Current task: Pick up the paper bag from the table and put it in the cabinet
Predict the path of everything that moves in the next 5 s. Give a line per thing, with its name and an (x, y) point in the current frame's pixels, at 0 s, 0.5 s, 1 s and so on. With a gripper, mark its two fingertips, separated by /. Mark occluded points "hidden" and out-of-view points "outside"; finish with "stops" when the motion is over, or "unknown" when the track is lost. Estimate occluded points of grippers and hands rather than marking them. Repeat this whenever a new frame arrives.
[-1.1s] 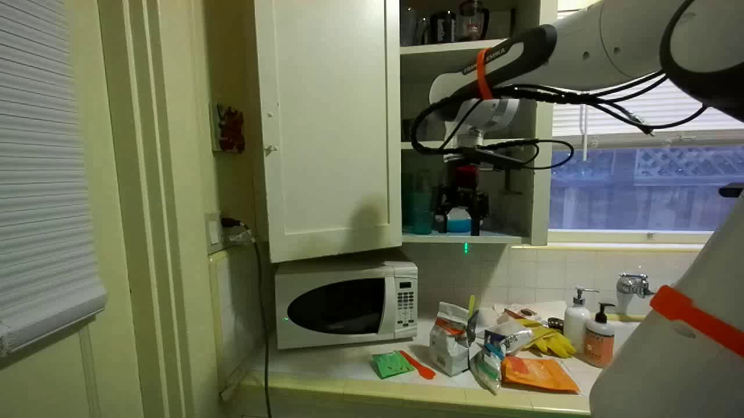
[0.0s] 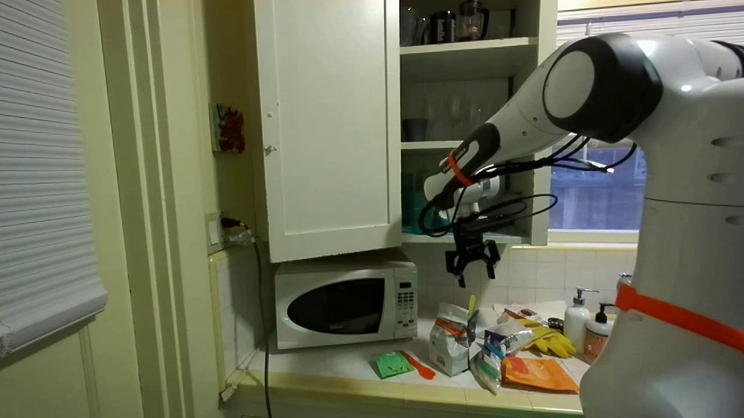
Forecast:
white paper bag with orange stripe: (450, 340) (450, 340) (450, 340) (450, 340) (450, 340) (450, 340) (450, 340) (451, 340) (451, 334) (452, 310) (450, 256)
gripper: (492, 279)/(465, 288) (481, 278)/(455, 286) (475, 293)/(452, 300) (476, 302)/(453, 312) (460, 297)/(438, 304) (459, 298)/(438, 305) (460, 311)/(443, 317) (458, 312)/(453, 314) (455, 309)/(454, 309) (456, 283)/(455, 283) (455, 235)/(455, 235)

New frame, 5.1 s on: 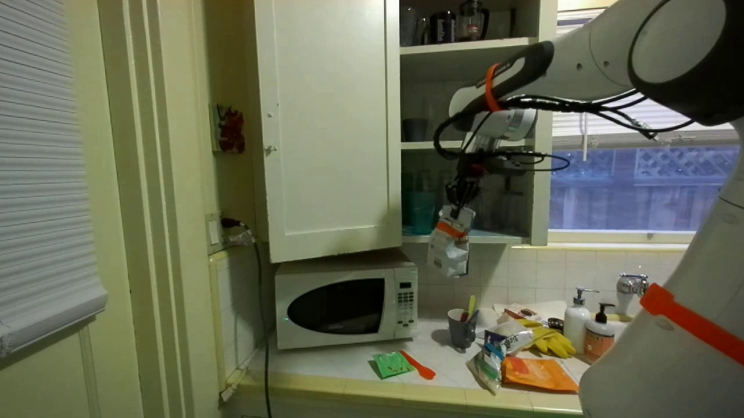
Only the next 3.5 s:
white paper bag with orange stripe: (450, 242) (445, 208) (440, 175) (435, 121) (432, 110) (427, 113) (417, 115) (413, 115)
gripper: (456, 219)/(455, 219) (461, 170)/(460, 170) (452, 157)/(451, 157) (445, 97)/(444, 97) (448, 83)/(447, 83) (439, 90)/(436, 92) (443, 83)/(430, 91) (447, 67)/(426, 80)

